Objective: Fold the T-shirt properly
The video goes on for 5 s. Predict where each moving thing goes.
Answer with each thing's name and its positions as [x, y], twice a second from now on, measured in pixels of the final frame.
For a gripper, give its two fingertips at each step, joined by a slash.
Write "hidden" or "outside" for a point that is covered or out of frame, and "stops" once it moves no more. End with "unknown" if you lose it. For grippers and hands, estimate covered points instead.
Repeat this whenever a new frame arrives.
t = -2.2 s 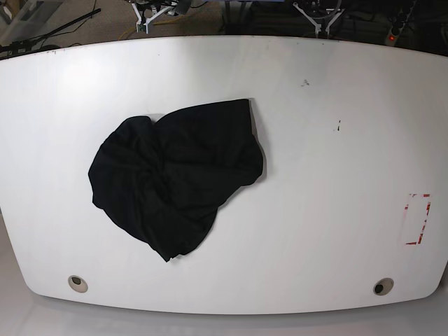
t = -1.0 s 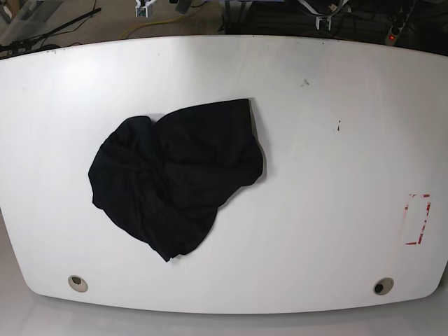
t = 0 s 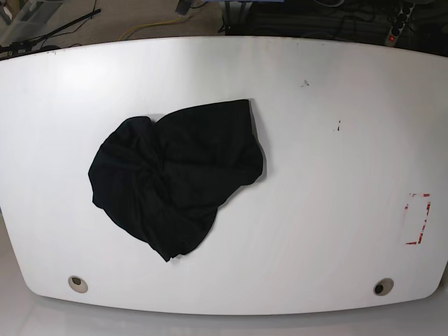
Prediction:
robot's left gripper: outside [379, 19]/[340, 11] [382, 70]/[342, 65] [369, 102]/[328, 95] [366, 109]/[325, 103] [348, 111]/[308, 98] [333, 111]/[292, 98] [297, 113]/[259, 95] [268, 118]/[233, 97] [256, 121]/[228, 102] [242, 122]/[241, 121]
robot's right gripper: outside outside/[137, 2] [136, 51]/[115, 53] [136, 93]/[114, 95] [150, 115]/[128, 123] [150, 130]/[129, 137] [155, 133]/[141, 137] [147, 138]/[146, 138] [144, 142]/[144, 142] stops

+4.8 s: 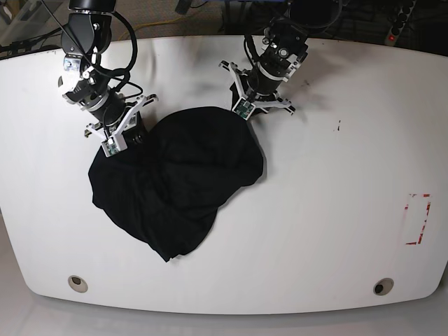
black T-shirt: [174, 174] [175, 179] [189, 194] [205, 213] [214, 226] [223, 239] [232, 242] [239, 213] [247, 184] [251, 167] [253, 163]
robot's left gripper: [244, 122]/[237, 117] [244, 124]/[243, 124] [271, 163]/[271, 163] [314, 240]/[313, 240] [375, 297]/[374, 297] outside [388, 271]/[387, 270] [376, 177]/[376, 176] [380, 112]/[379, 111] [384, 86]/[383, 85] [378, 84]/[378, 84]
robot's right gripper: [144, 143]/[144, 143] [141, 145]/[140, 145] [123, 187]/[122, 187] [100, 254]/[99, 254] [75, 312]/[74, 312] outside [70, 289]/[70, 289] [87, 203]/[86, 203] [90, 142]/[89, 142] [106, 106]/[105, 106] [119, 98]/[103, 100]

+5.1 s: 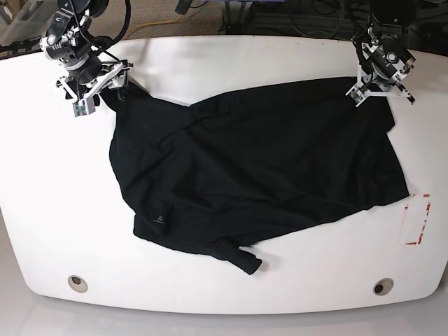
black T-shirt: [253, 163] [256, 162] [258, 161] [259, 161] [260, 160] [261, 160] [262, 160] [262, 160] [261, 160] [259, 161] [254, 164]
robot's left gripper: [376, 83]/[376, 82] [375, 84]/[375, 83] [405, 96]/[393, 80] [402, 104]/[385, 85] [425, 123]/[403, 108] [447, 129]/[424, 121] [438, 107]/[417, 109] [424, 103]/[403, 105] [404, 106]/[379, 107] [388, 108]/[377, 108] [375, 119]/[374, 119]
robot's right gripper: [122, 100]/[99, 103] [125, 111]/[95, 115] [125, 127]/[95, 130] [128, 146]/[101, 146] [124, 173]/[101, 171] [135, 174]/[115, 170] [146, 172]/[132, 169] [138, 164]/[137, 163] [136, 163]/[135, 163] [136, 163]/[135, 162] [124, 164]/[123, 164]

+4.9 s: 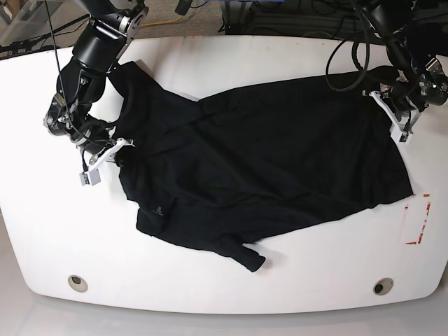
black T-shirt: [258, 161] [238, 181] [225, 225] [242, 266] [229, 223] [227, 182] [241, 150] [247, 136] [248, 132] stops
robot's left gripper: [375, 110]/[374, 110] [373, 181]/[371, 180] [387, 254]/[385, 254] [436, 330]/[435, 330] [407, 277]/[406, 276] [364, 156]/[362, 155] [376, 107]/[375, 106] [379, 94]/[378, 93] [396, 98]/[372, 82] [410, 129]/[385, 113] [414, 154]/[387, 141]
robot's right gripper: [130, 163]/[129, 163] [100, 185]/[98, 185] [68, 247]/[66, 248] [64, 327]/[63, 328] [57, 274]/[56, 274] [77, 186]/[76, 186] [78, 134]/[77, 134] [95, 109]/[94, 109] [98, 103]/[85, 101] [88, 112]/[63, 106] [101, 171]/[77, 169]

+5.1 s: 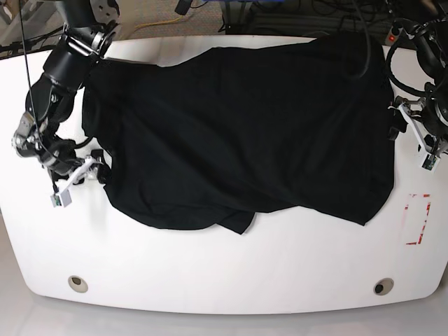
black T-shirt: [249, 130] [249, 130] [249, 130] [250, 130] [250, 130] [251, 130] [250, 131] [249, 133] [245, 167] [254, 282] [248, 288]
robot's left gripper: [417, 155]/[390, 142] [420, 151]/[393, 139] [421, 154]/[394, 143] [429, 168]/[399, 162] [402, 165]/[374, 166] [383, 175]/[359, 178] [361, 170]/[360, 171] [372, 178]/[371, 178] [395, 218]/[394, 218] [443, 308]/[442, 308] [439, 323]/[438, 323]
robot's right gripper: [105, 181]/[81, 180] [124, 209]/[102, 207] [142, 204]/[120, 203] [143, 202]/[142, 202] [143, 202]/[143, 202] [144, 201]/[143, 201] [144, 201]/[143, 201] [140, 205]/[139, 205] [120, 248]/[119, 248] outside outside

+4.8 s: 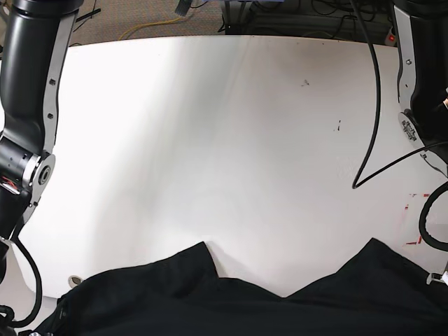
black T-shirt: [255, 315] [238, 247] [224, 182] [234, 159] [236, 152] [237, 149] [237, 149] [238, 147] [240, 144] stops
robot's left gripper: outside [416, 273]/[415, 273] [394, 174]/[393, 174] [392, 131]/[391, 131] [394, 110]/[387, 104] [426, 117]/[407, 105] [394, 142]/[375, 130] [383, 126]/[365, 112] [388, 115]/[372, 100] [423, 135]/[404, 122] [434, 136]/[414, 126]
robot's right gripper: outside [70, 268]/[69, 268] [93, 171]/[92, 171] [106, 130]/[106, 130] [116, 109]/[106, 109] [97, 101]/[86, 102] [102, 117]/[89, 118] [122, 121]/[111, 123] [104, 114]/[100, 115] [103, 119]/[93, 122] [116, 125]/[101, 129]

